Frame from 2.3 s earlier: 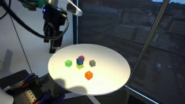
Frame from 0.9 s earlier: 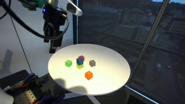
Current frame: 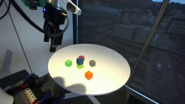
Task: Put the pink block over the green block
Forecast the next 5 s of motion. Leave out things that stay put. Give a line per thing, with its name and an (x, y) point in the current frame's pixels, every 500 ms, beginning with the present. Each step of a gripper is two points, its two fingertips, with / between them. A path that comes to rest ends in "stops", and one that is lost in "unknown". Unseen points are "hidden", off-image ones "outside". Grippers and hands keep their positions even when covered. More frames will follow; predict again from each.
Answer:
gripper: (51, 52)/(46, 43) (54, 47)/(48, 40) (61, 41)/(54, 37) (67, 39)/(59, 36) (70, 40)/(63, 37) (74, 41)/(67, 37) (75, 40)/(68, 38) stops

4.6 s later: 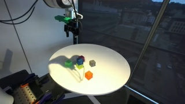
gripper: (75, 40)/(68, 37) (75, 40)/(69, 38) (77, 41)/(70, 39) (78, 42)/(72, 40) (79, 45)/(74, 42) (80, 47)/(75, 45) (80, 51)/(75, 48) (80, 52)/(75, 49) stops

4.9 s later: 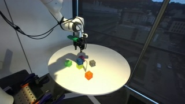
pink block: (82, 58) (82, 58) (82, 58) (82, 58) (82, 58) (82, 58) (82, 59) (82, 59) (83, 58) (83, 56) (83, 54)
gripper: (81, 53)/(76, 50) (82, 54)/(78, 52) (84, 56)/(79, 53) (85, 57)/(80, 54) (85, 57)/(80, 55) (85, 58)/(81, 56) (85, 59)/(81, 57) (84, 59)/(81, 57) (84, 57)/(82, 56) (85, 56)/(82, 55) (85, 53)/(82, 52)

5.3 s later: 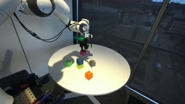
pink block: (83, 53) (83, 52) (82, 52) (81, 51) (78, 52) (74, 53) (73, 53) (72, 53) (72, 53) (71, 53) (70, 52)
gripper: (85, 52)/(82, 51) (85, 51)/(82, 50) (85, 50)/(81, 50) (84, 50)/(80, 49) (80, 51)/(77, 50) (76, 52)/(72, 51) (75, 52)/(71, 51) (75, 52)/(71, 51) (75, 52)/(71, 51) (74, 52)/(70, 51) (72, 51)/(68, 50)

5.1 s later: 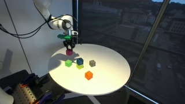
pink block: (69, 52) (66, 53) (65, 55) (66, 56) (66, 57) (67, 58) (68, 59) stops
gripper: (72, 51)/(68, 50) (69, 52)/(65, 51) (68, 54)/(64, 53) (69, 55)/(64, 54) (69, 56)/(65, 55) (70, 57)/(65, 56) (70, 57)/(66, 56) (71, 57)/(67, 57) (71, 58)/(67, 57) (71, 57)/(67, 57) (72, 57)/(66, 56)

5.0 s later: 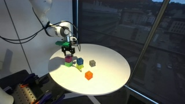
gripper: (72, 57)/(66, 56) (72, 56)/(65, 55) (71, 53)/(65, 51) (70, 51)/(63, 49) (68, 51)/(62, 48) (67, 52)/(62, 49) (67, 52)/(62, 49) (69, 50)/(63, 47) (71, 46)/(66, 44) (72, 44)/(67, 42) (69, 44)/(64, 41)

